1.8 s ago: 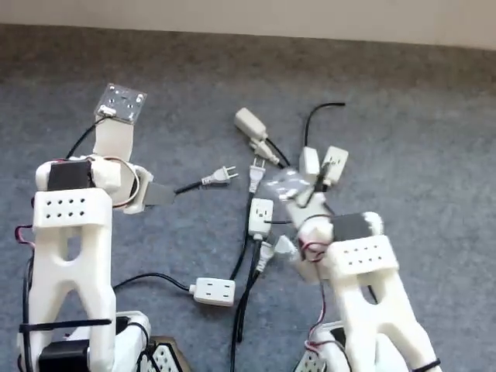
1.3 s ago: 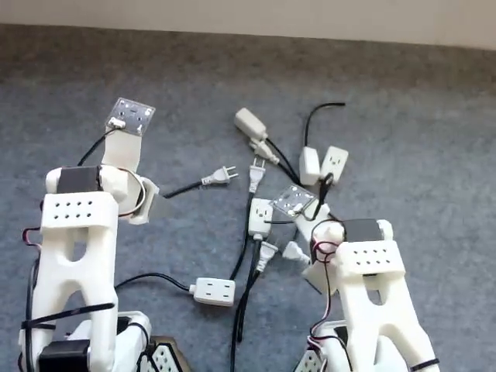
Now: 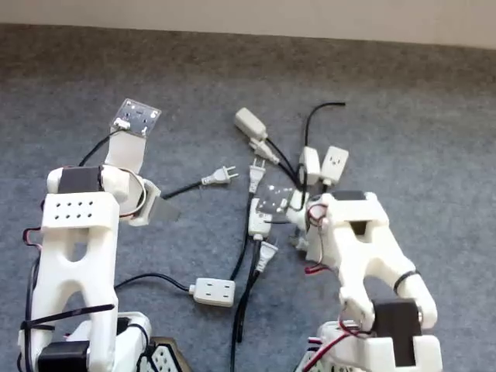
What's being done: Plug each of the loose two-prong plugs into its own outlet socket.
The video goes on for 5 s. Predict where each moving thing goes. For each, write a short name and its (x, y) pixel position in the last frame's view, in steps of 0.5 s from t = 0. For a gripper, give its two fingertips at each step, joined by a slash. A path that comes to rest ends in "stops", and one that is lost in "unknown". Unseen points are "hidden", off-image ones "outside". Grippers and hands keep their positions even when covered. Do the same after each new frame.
white two-prong plug: (302, 245) (305, 245) (305, 249) (304, 249) (286, 249) (257, 249) (227, 248) (210, 256) (215, 258) (225, 260) (232, 265)
left gripper: (180, 215)/(131, 198) (180, 215)/(131, 198) (180, 215)/(131, 198) (180, 215)/(131, 198) (184, 220)/(135, 206) (191, 229)/(143, 218) (199, 238)/(150, 230) (200, 245)/(155, 237) (203, 250)/(161, 240) (184, 228)/(140, 220) (149, 189)/(100, 185)
right gripper: (308, 261)/(321, 233) (311, 257)/(319, 236) (311, 258)/(319, 240) (310, 258)/(318, 242) (291, 258)/(300, 243) (260, 258)/(270, 243) (229, 258)/(240, 244) (211, 265)/(222, 251) (215, 268)/(226, 253) (224, 269)/(235, 254) (230, 274)/(241, 260)

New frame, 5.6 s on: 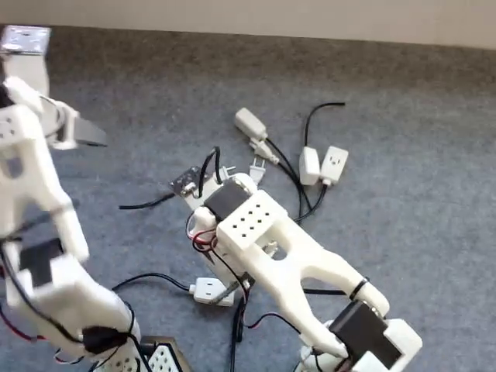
white two-prong plug: (242, 271) (238, 264) (225, 288) (230, 284) (234, 285) (237, 290) stops
white outlet socket: (213, 291) (213, 291) (213, 291) (213, 291) (223, 293) (226, 294) (228, 292) stops
left gripper: (107, 142)/(51, 142) (64, 149)/(8, 154) (53, 148)/(3, 155) (51, 148)/(2, 155) (51, 148)/(2, 155) (51, 149)/(2, 156) (52, 150)/(2, 157) (58, 143)/(6, 149) (72, 126)/(15, 132) (144, 168)/(88, 156) (180, 239)/(143, 213)
right gripper: (236, 279)/(247, 266) (231, 272)/(241, 258) (221, 294)/(229, 279) (224, 290)/(234, 277) (228, 290)/(239, 277) (231, 294)/(242, 282) (231, 292)/(243, 279) (231, 269)/(251, 255) (233, 215)/(270, 197) (310, 233)/(348, 228) (325, 253)/(383, 248)

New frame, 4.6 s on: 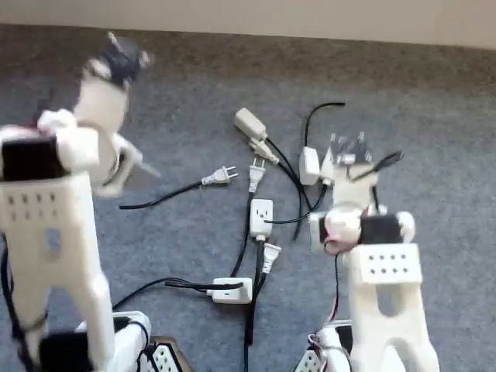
white two-prong plug: (241, 289) (241, 289) (241, 289) (240, 289) hidden hidden hidden hidden (98, 109) hidden (128, 113)
white outlet socket: (231, 291) (231, 291) (231, 291) (230, 287) hidden hidden hidden hidden (89, 117) (95, 120) (105, 120)
left gripper: (159, 177)/(103, 161) (185, 255)/(153, 226) (214, 304)/(198, 262) (223, 305)/(217, 272) (206, 281)/(199, 259) (157, 228)/(145, 212) (95, 157)/(77, 148) (90, 120)/(71, 113) (106, 118)/(74, 115) (103, 130)/(72, 112) (188, 178)/(152, 148)
right gripper: (325, 236)/(364, 235) (325, 258)/(387, 252) (327, 265)/(391, 261) (327, 265)/(391, 261) (327, 265)/(391, 261) (327, 266)/(391, 262) (327, 267)/(391, 263) (326, 263)/(391, 257) (326, 263)/(391, 257) (326, 263)/(391, 257) (333, 267)/(400, 267)

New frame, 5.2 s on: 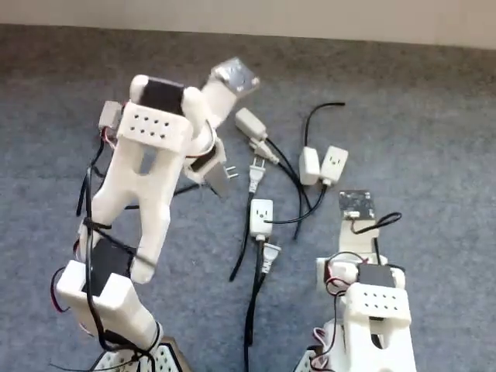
white outlet socket: (260, 219) (260, 219) (260, 219) (260, 219) (260, 219) (260, 219) (253, 219) (245, 219) (219, 197) (219, 197) (213, 196)
white two-prong plug: (256, 176) (256, 176) (256, 176) hidden hidden (256, 176) hidden hidden (243, 167) stops
left gripper: (222, 197)/(184, 163) (218, 195)/(184, 164) (250, 209)/(218, 178) (253, 242)/(229, 202) (257, 239)/(231, 201) (276, 244)/(247, 207) (269, 247)/(242, 210) (256, 246)/(232, 210) (220, 198)/(191, 172) (222, 196)/(195, 172) (220, 200)/(197, 180)
right gripper: (336, 269)/(404, 270) (344, 271)/(415, 276) (344, 271)/(415, 276) (355, 275)/(425, 288) (364, 279)/(432, 298) (364, 279)/(433, 298) (362, 278)/(432, 296) (360, 277)/(430, 295) (360, 277)/(430, 295) (353, 274)/(423, 287) (353, 274)/(423, 287)

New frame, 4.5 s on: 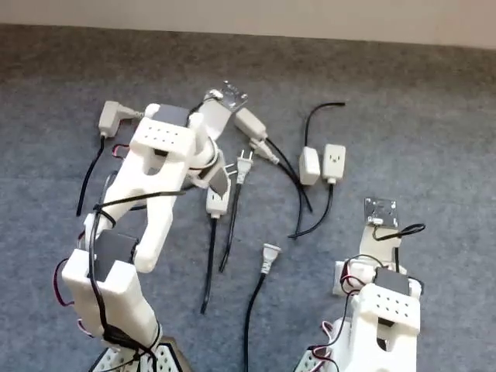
white outlet socket: (219, 197) (213, 196) (205, 197) (189, 254) (190, 289) (191, 295) stops
left gripper: (222, 196)/(195, 172) (220, 200)/(197, 180) (214, 203)/(195, 188) (193, 264)/(187, 242) (188, 301)/(187, 277) (189, 293)/(180, 262) (195, 255)/(183, 226) (202, 213)/(190, 189) (205, 175)/(198, 164) (226, 189)/(221, 178) (251, 214)/(247, 203)
right gripper: (353, 274)/(423, 287) (353, 274)/(423, 287) (353, 274)/(422, 287) (353, 274)/(422, 287) (349, 272)/(419, 283) (347, 272)/(418, 281) (347, 273)/(417, 283) (347, 274)/(417, 284) (346, 274)/(416, 285) (356, 271)/(423, 284) (372, 275)/(439, 290)

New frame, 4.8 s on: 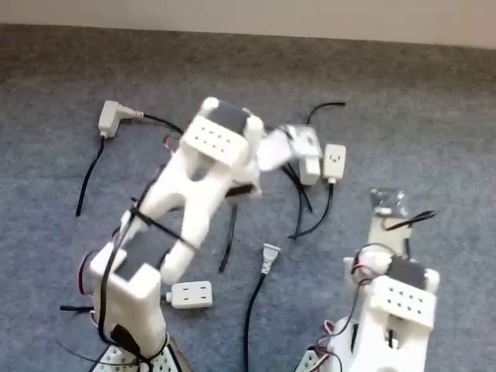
left gripper: (239, 197)/(235, 187) (269, 240)/(267, 227) (299, 283)/(298, 266) (259, 227)/(246, 206) (188, 225)/(154, 209) (171, 228)/(133, 216) (168, 226)/(130, 217) (166, 224)/(127, 218) (165, 224)/(126, 218) (165, 224)/(126, 218) (152, 201)/(119, 196)
right gripper: (362, 270)/(428, 284) (388, 283)/(456, 300) (413, 297)/(483, 317) (403, 291)/(476, 308) (343, 281)/(385, 257) (323, 286)/(350, 250) (316, 294)/(334, 257) (309, 303)/(319, 264) (307, 301)/(314, 270) (307, 298)/(313, 275) (302, 266)/(311, 252)

